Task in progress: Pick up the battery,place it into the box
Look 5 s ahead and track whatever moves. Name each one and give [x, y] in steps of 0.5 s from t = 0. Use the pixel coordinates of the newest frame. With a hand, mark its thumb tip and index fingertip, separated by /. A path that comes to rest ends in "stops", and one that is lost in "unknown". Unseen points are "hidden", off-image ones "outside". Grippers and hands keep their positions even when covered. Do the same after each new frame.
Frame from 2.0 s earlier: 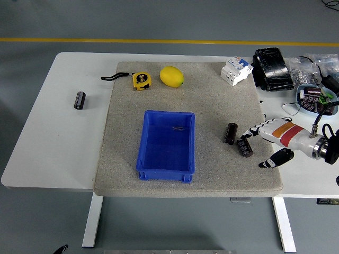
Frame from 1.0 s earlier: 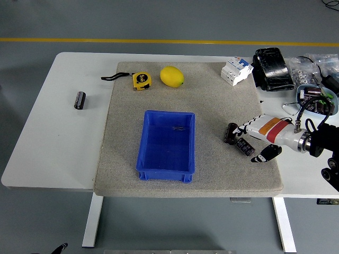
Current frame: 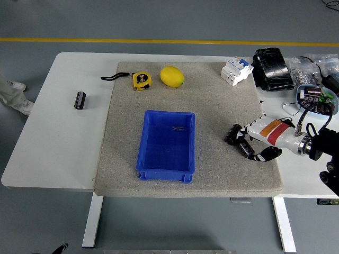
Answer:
dark cylindrical battery: [246, 148] [245, 140] [222, 125] [176, 125] [168, 134] [174, 156] [175, 163] stops
right robot hand: [248, 158]/[237, 138] [248, 149]/[238, 131] [226, 135]/[216, 116] [182, 135]/[167, 117] [178, 137]/[156, 116] [197, 124]/[184, 87] [213, 120]/[212, 85] [220, 132]/[225, 105] [223, 139]/[229, 114] [223, 142]/[229, 116] [225, 141]/[231, 117]

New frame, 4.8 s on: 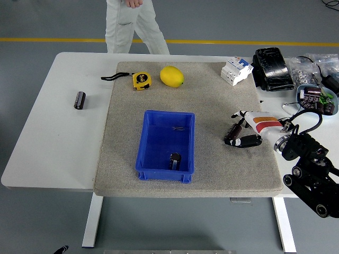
dark cylindrical battery: [233, 134] [232, 133] [232, 133] [232, 132] [235, 121] [212, 113] [181, 121] [169, 126] [172, 138] [177, 144] [174, 144]
right robot hand: [225, 142]/[231, 117] [226, 140]/[231, 118] [227, 141]/[230, 118] [227, 140]/[232, 121] [229, 130]/[236, 111] [207, 123]/[213, 101] [177, 133]/[179, 108] [166, 139]/[161, 110] [170, 132]/[163, 98] [199, 110]/[197, 75] [262, 89]/[272, 55]

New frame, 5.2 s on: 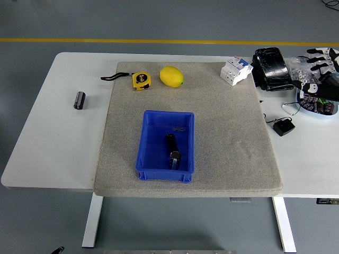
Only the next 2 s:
right robot hand: [292, 83]/[307, 51] [303, 84]/[308, 64] [318, 82]/[307, 72] [329, 85]/[315, 79] [337, 94]/[318, 87]

